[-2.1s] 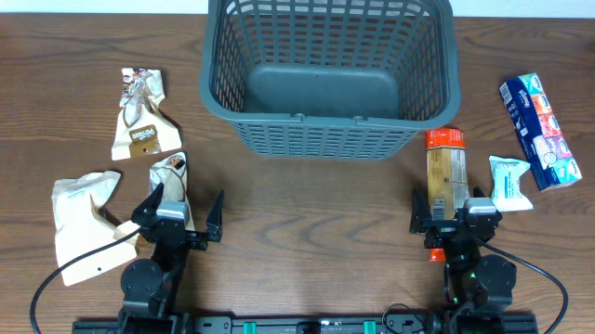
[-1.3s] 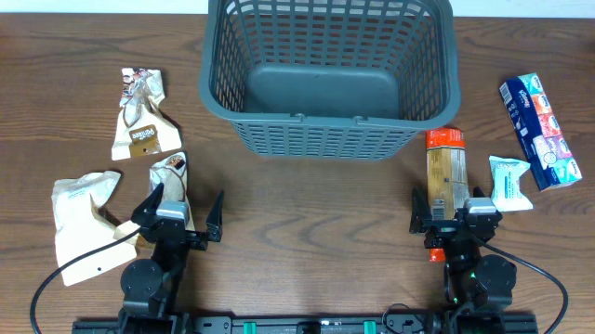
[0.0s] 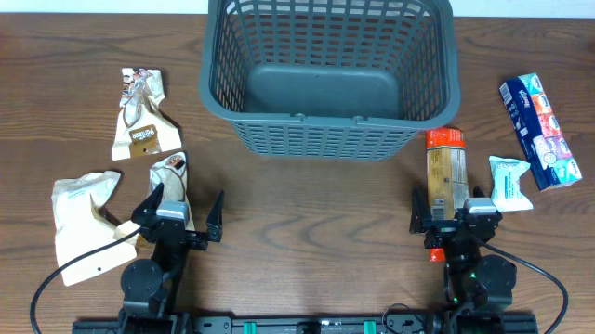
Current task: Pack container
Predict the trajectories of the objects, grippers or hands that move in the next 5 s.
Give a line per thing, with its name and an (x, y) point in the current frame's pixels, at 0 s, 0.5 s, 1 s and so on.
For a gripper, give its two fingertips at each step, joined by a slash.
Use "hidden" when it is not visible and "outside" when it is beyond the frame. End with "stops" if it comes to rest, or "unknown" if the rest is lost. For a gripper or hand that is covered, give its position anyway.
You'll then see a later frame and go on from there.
orange-ended spaghetti pack: (449, 195) (449, 195) (449, 195) (449, 195) (449, 195) (449, 195) (451, 191) (456, 181) (530, 60) (427, 39) (342, 67)
robot's right gripper: (421, 191)/(470, 189) (434, 180)/(485, 180) (451, 182)/(510, 183) (475, 166)/(534, 173) (446, 172)/(492, 178) (429, 182)/(470, 188) (447, 180)/(452, 181) (457, 164)/(459, 165) (540, 35)/(543, 35) (398, 8)/(400, 6) (330, 73)/(331, 71)

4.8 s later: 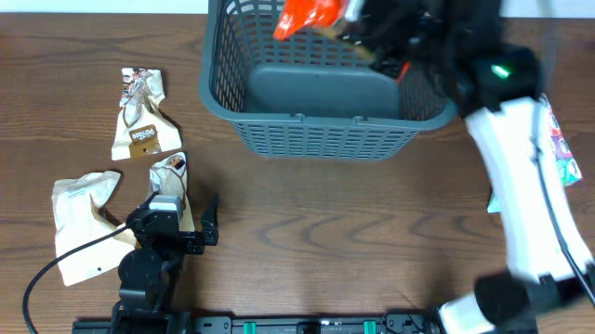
orange-ended spaghetti pack: (344, 42) (339, 104) (335, 110) stops
small teal packet: (509, 185) (509, 185) (509, 185) (509, 185) (509, 185) (509, 185) (509, 185) (509, 185) (509, 185) (511, 186) (505, 159)
robot's right gripper: (343, 31)/(343, 29) (330, 112)/(330, 111) (321, 100)/(329, 80) (492, 7)/outside (548, 94)/(588, 102) (506, 178)/(546, 188) (487, 188)/(527, 195) (492, 166)/(537, 171) (487, 169)/(532, 175) (480, 175)/(511, 180) (492, 174)/(492, 174)

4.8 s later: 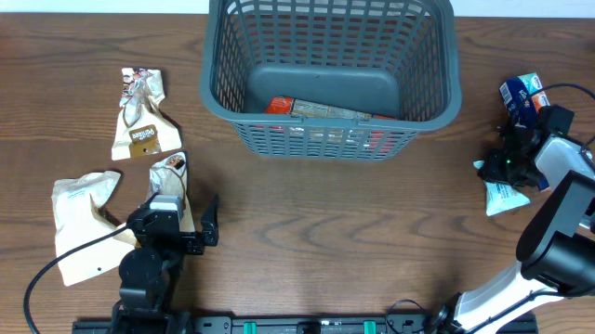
small teal packet: (502, 186) (512, 107) (477, 53) (356, 72) (342, 93) (337, 83) stops
blue tissue multipack: (540, 132) (540, 132) (540, 132) (540, 132) (540, 132) (540, 132) (540, 132) (540, 132) (540, 132) (538, 131) (530, 119)
robot's right gripper: (486, 174)/(498, 176) (492, 150)/(492, 150) (463, 8)/(463, 8) (334, 75)/(334, 75) (326, 108)/(332, 91) (350, 70)/(364, 43) (570, 32)/outside (561, 89)/outside (528, 114)/(571, 117) (514, 130)/(547, 133) (521, 126)/(526, 127)

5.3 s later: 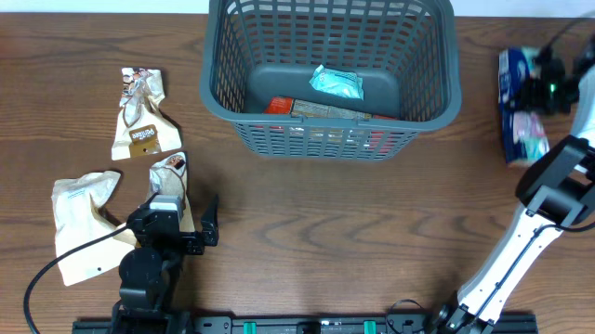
small teal packet: (337, 83) (337, 83) (337, 83) hidden (341, 71) stops
blue tissue multipack: (524, 107) (433, 69) (342, 32) (330, 83) (324, 92) stops
robot's left gripper: (160, 195)/(209, 198) (160, 195)/(209, 198) (160, 195)/(209, 198) (160, 195)/(209, 198) (158, 194)/(208, 197) (90, 177)/(157, 171) (108, 160)/(170, 163) (100, 145)/(162, 144) (94, 165)/(147, 155) (102, 161)/(153, 153) (125, 181)/(168, 172)
robot's right gripper: (515, 98)/(520, 98) outside (339, 33)/(341, 26) (323, 96)/(327, 78) (349, 47)/(364, 5) (517, 13)/outside (479, 80)/(519, 84) (471, 93)/(510, 101) (480, 95)/(523, 105) (507, 90)/(554, 102) (508, 90)/(555, 102)

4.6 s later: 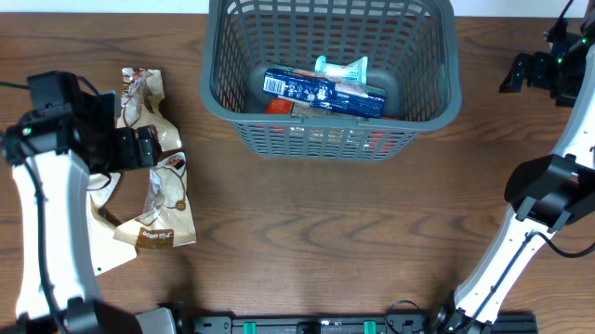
beige pouch with brown label: (164, 204) (164, 204) (164, 204) (164, 204) (164, 204) (164, 204) (158, 196) (192, 148) (257, 79) (296, 57) (297, 92)
robot's left gripper: (103, 159)/(153, 152) (128, 182)/(171, 174) (140, 176)/(185, 174) (138, 174)/(182, 170) (144, 183)/(186, 178) (157, 197)/(181, 193) (166, 205)/(169, 205) (125, 124)/(128, 124) outside (305, 45)/(307, 46) (292, 73)/(308, 91)

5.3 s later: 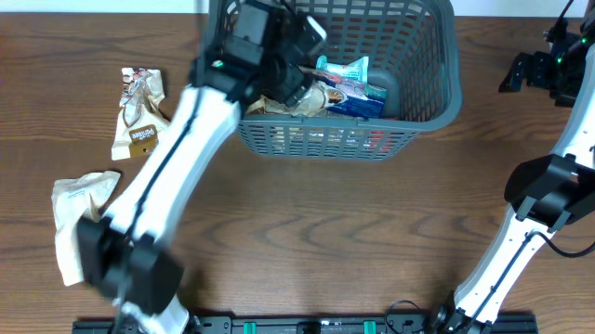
beige pouch with brown label: (144, 115) (144, 115) (144, 115) (144, 115) (144, 115) (144, 106) (140, 60) (208, 39) (321, 60) (325, 83) (315, 95)
robot's left gripper: (276, 45)/(306, 76) outside/(168, 2) (76, 72)/(128, 64) (117, 117)/(159, 110) (129, 132)/(165, 125) (146, 137)/(150, 136) (106, 73)/(112, 72) (219, 37)/(225, 41) (301, 43)/(302, 48) (308, 72)/(309, 76) (293, 56)/(309, 97)

